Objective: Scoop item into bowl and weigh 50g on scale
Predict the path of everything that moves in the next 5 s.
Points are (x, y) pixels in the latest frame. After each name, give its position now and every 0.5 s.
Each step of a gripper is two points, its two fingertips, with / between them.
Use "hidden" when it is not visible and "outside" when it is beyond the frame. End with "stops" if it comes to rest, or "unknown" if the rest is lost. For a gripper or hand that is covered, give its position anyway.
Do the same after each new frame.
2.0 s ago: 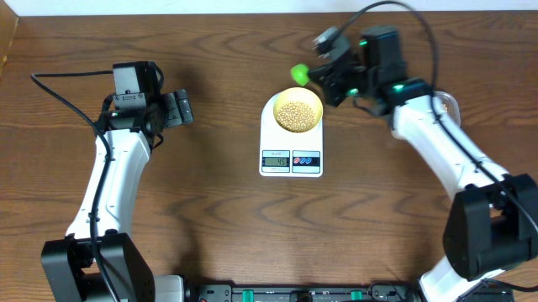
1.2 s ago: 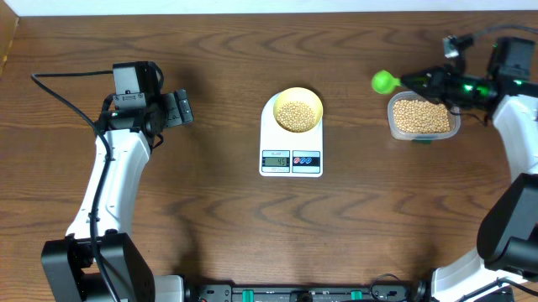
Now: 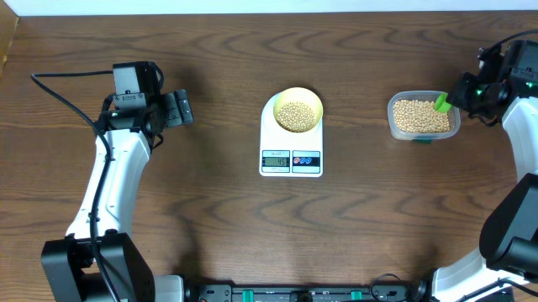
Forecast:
green plastic scoop: (446, 102) (446, 102) (435, 110) (430, 111) (429, 110) (432, 108) (432, 100) (404, 86) (353, 77) (319, 80) (311, 85)
robot's right gripper: (454, 91)/(454, 91) (455, 92)/(455, 92) (442, 100)/(442, 100) (435, 102)/(435, 102) (434, 99)/(434, 99) (452, 106)/(452, 106) (448, 97)/(448, 97) (418, 81)/(418, 81) (361, 68)/(361, 68) (325, 73)/(325, 73) (316, 77)/(316, 77)

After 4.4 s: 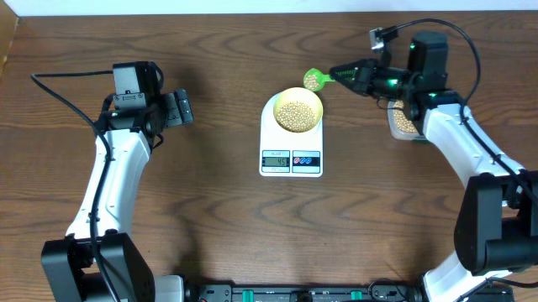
green plastic scoop: (321, 79) (312, 84) (304, 89) (300, 97) (300, 96) (301, 96) (303, 92) (310, 89) (318, 81) (340, 72) (374, 74)
robot's right gripper: (330, 72)/(330, 72) (315, 77)/(315, 77) (305, 83)/(305, 83) (304, 92)/(304, 92) (303, 92)/(303, 92) (304, 91)/(304, 91) (302, 89)/(302, 89) (313, 83)/(313, 83) (328, 74)/(328, 74) (352, 61)/(352, 61) (389, 68)/(389, 68)

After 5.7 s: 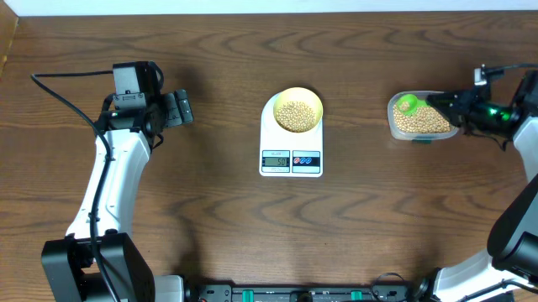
green plastic scoop: (415, 103) (432, 123) (430, 122) (434, 121) stops
robot's left gripper: (143, 112)/(183, 103) (143, 112)/(183, 103) (143, 112)/(183, 103) (143, 112)/(183, 103) (143, 112)/(183, 103) (143, 112)/(183, 103) (143, 112)/(183, 103) (161, 111)/(199, 104) (218, 157)/(253, 166) (226, 162)/(261, 174) (242, 161)/(277, 178)
robot's right gripper: (429, 99)/(429, 99) (443, 118)/(443, 118) (438, 113)/(439, 114) (431, 106)/(452, 118) (451, 50)/(477, 58) (432, 82)/(465, 89) (443, 101)/(476, 112) (439, 100)/(473, 112) stops

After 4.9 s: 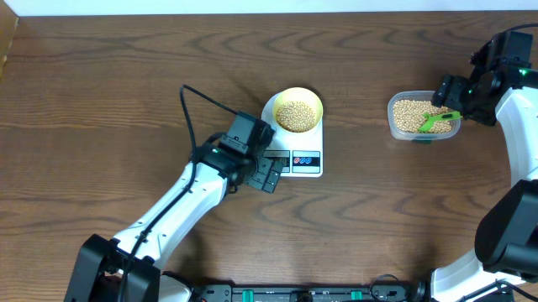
green plastic scoop: (437, 121) (437, 121) (437, 121) (437, 121) (437, 121) (437, 121) (435, 121) (432, 120) (428, 118) (425, 113) (424, 102)
robot's left gripper: (241, 159)/(276, 175) (253, 168)/(284, 189) (253, 171)/(277, 201) (242, 167)/(267, 193) (245, 163)/(270, 189) stops
robot's right gripper: (436, 97)/(471, 110) (435, 97)/(471, 110) (435, 97)/(471, 110) (435, 96)/(471, 109) (435, 96)/(472, 109) (431, 103)/(471, 117) (437, 110)/(459, 118) (443, 108)/(444, 108) (439, 103)/(439, 103) (428, 94)/(428, 94) (430, 84)/(430, 84)

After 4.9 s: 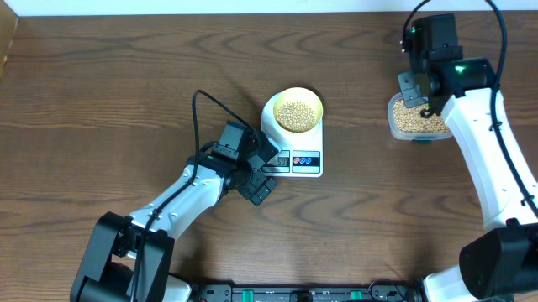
green plastic scoop: (425, 103) (421, 97) (325, 38) (294, 81) (296, 100) (296, 101) (297, 106) (304, 93) (305, 84) stops
robot's right gripper: (427, 83)/(427, 83) (407, 77)/(407, 77) (333, 35)/(333, 35) (300, 74)/(300, 74) (298, 93)/(298, 93) (299, 98)/(299, 98) (299, 100)/(299, 100) (318, 81)/(318, 81) (323, 73)/(323, 73) stops

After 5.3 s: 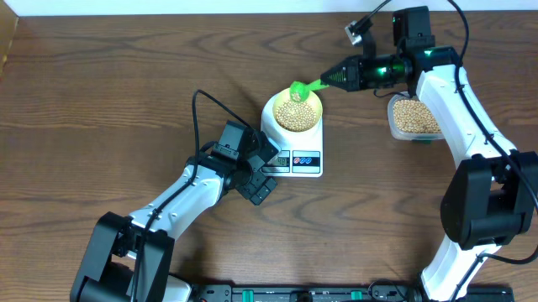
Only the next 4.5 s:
green plastic scoop: (307, 89) (311, 99) (301, 107) (299, 104) (303, 91) (299, 84) (303, 80) (307, 78) (309, 84) (308, 87)
robot's right gripper: (324, 79)/(324, 79) (316, 91)/(316, 91) (304, 100)/(304, 100) (303, 96)/(303, 96) (320, 80)/(320, 80) (318, 72)/(318, 72) (323, 62)/(323, 62) (326, 68)/(326, 68) (323, 71)/(323, 71) (314, 81)/(314, 81)

